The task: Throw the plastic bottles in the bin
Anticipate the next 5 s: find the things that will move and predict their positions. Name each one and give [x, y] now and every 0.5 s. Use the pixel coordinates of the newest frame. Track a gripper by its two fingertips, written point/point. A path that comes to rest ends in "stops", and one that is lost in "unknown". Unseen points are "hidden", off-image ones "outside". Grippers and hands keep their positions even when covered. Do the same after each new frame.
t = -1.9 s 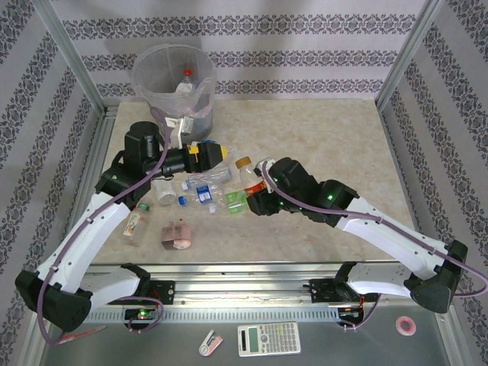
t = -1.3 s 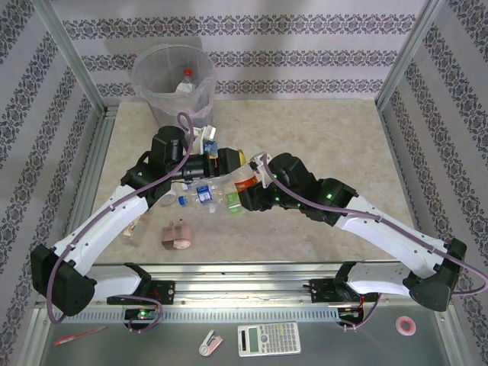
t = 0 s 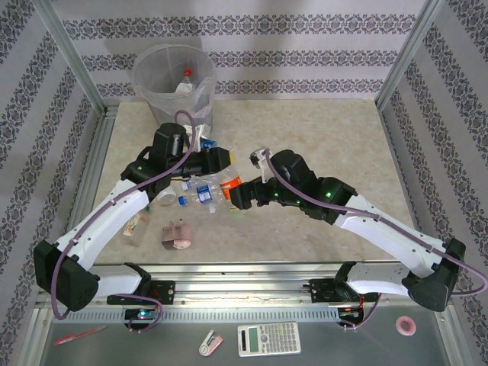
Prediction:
orange-label bottle: [229, 183] [200, 185] [165, 193] [164, 113] [170, 74] [181, 88] stops
green-label bottle: [233, 203] [233, 203] [233, 203] [233, 203] [233, 203] [233, 203] [233, 203] [233, 203] [233, 206] [233, 209] [239, 217]
robot's left gripper: [225, 160]/[232, 159] [185, 161]/[194, 157] [146, 176]/[156, 169] [119, 53]/[131, 39] [113, 56]/[132, 32] [106, 92]/[130, 78] [122, 138]/[146, 127] [131, 154]/[154, 144] [130, 156]/[154, 146] [131, 158]/[155, 147] [135, 158]/[157, 146]
robot's right gripper: [232, 191]/[256, 181] [240, 182]/[265, 174] [241, 177]/[265, 170] [244, 172]/[268, 166] [243, 178]/[266, 173] [240, 192]/[264, 191] [237, 199]/[259, 189] [237, 209]/[247, 188] [234, 215]/[238, 193] [237, 223]/[239, 206] [242, 225]/[245, 212]

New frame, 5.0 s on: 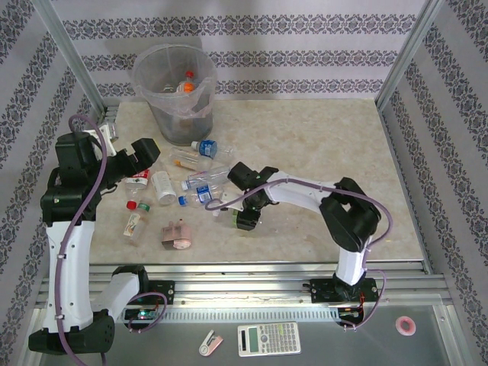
green-label bottle: [239, 217] [237, 188] [236, 170] [236, 169] [237, 166] [237, 159] [215, 130] [177, 87] [154, 51] [151, 25] hidden
robot's left gripper: [134, 158]/[157, 147] [170, 154]/[191, 146] [207, 155]/[226, 147] [221, 150]/[234, 143] [230, 148]/[236, 144] [230, 143]/[235, 140] [219, 132]/[225, 129] [173, 104]/[181, 100] [106, 27]/[119, 24] [113, 1]/outside [136, 28]/[167, 20]
robot's right gripper: [242, 225]/[245, 213] [236, 197]/[243, 185] [237, 178]/[245, 167] [237, 182]/[244, 172] [237, 182]/[245, 172] [233, 178]/[245, 165] [242, 162]/[262, 148] [257, 152]/[276, 141] [261, 143]/[280, 135] [260, 136]/[279, 129] [266, 140]/[284, 133]

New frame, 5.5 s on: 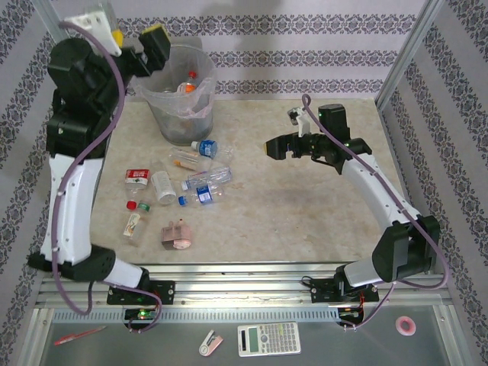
white-label bottle: [162, 182] [162, 182] [162, 182] [162, 182] [162, 182] [164, 181] [167, 180] [161, 163] [154, 141] [154, 110] [160, 73]
robot's left gripper: [122, 34]/[159, 29] [149, 159]/[177, 148] [151, 182]/[178, 170] [146, 182]/[172, 170] [152, 182]/[174, 171] [156, 184]/[176, 174] [161, 183]/[175, 177] [158, 178]/[171, 172] [147, 152]/[162, 145] [145, 114]/[160, 109] [151, 71]/[168, 69]
robot's right gripper: [265, 146]/[282, 142] [254, 158]/[270, 152] [248, 166]/[264, 160] [250, 169]/[265, 164] [250, 170]/[265, 164] [250, 171]/[264, 165] [249, 172]/[264, 166] [249, 170]/[263, 164] [248, 169]/[262, 163] [247, 168]/[261, 161] [245, 166]/[259, 159]

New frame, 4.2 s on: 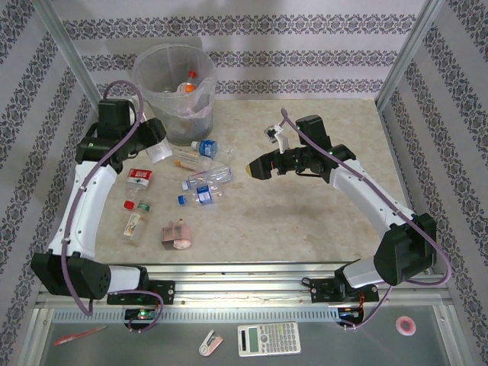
white-label bottle: [151, 133] [157, 95] [162, 58] [161, 34] [156, 23] [158, 34] [165, 57] [169, 72] [171, 76] stops
robot's left gripper: [145, 136]/[160, 130] [146, 93]/[162, 89] [155, 58]/[173, 58] [152, 28]/[172, 31] [149, 19]/[170, 24] [139, 10]/[163, 17] [141, 17]/[162, 20] [150, 47]/[180, 42] [139, 80]/[173, 74] [175, 175]/[198, 162] [187, 203]/[202, 183]
robot's right gripper: [247, 170]/[261, 163] [246, 167]/[260, 160] [244, 164]/[259, 158] [243, 160]/[257, 153] [240, 155]/[254, 149] [235, 148]/[250, 142] [233, 143]/[247, 139] [238, 150]/[251, 146] [240, 157]/[253, 153] [242, 165]/[256, 160] [246, 171]/[260, 166]

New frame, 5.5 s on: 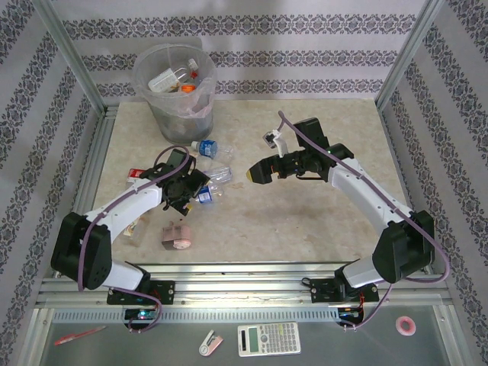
blue-capped bottle: [202, 195] [202, 195] [202, 195] [202, 195] [202, 198] [201, 201] [197, 204] [194, 207] [189, 205] [181, 196] [165, 158]
robot's left gripper: [192, 205]/[206, 184] [191, 205]/[205, 184] [189, 208]/[202, 186] [191, 205]/[202, 185] [191, 205]/[204, 187] [190, 208]/[204, 192] [186, 212]/[203, 198] [184, 213]/[201, 202] [185, 208]/[197, 201] [177, 197]/[189, 191] [167, 161]/[181, 156]

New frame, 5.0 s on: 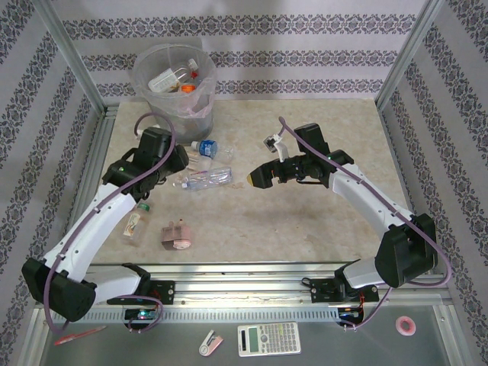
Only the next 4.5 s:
blue-capped bottle: [165, 158] [162, 81] [160, 62] [158, 42] [156, 23] [156, 20] [162, 37] [174, 72] hidden [180, 85]
robot's left gripper: [167, 160]/[181, 155] [158, 76]/[173, 73] [143, 20]/[162, 20] [148, 8]/[169, 12] [149, 4]/[171, 9] outside [165, 50]/[195, 48] [157, 38]/[193, 33] [178, 154]/[203, 138] [188, 189]/[202, 165]
robot's right gripper: [248, 179]/[262, 173] [246, 175]/[260, 168] [244, 169]/[258, 164] [242, 167]/[256, 161] [241, 165]/[256, 160] [237, 160]/[251, 155] [236, 158]/[251, 155] [242, 169]/[257, 164] [244, 173]/[259, 168] [246, 177]/[260, 171]

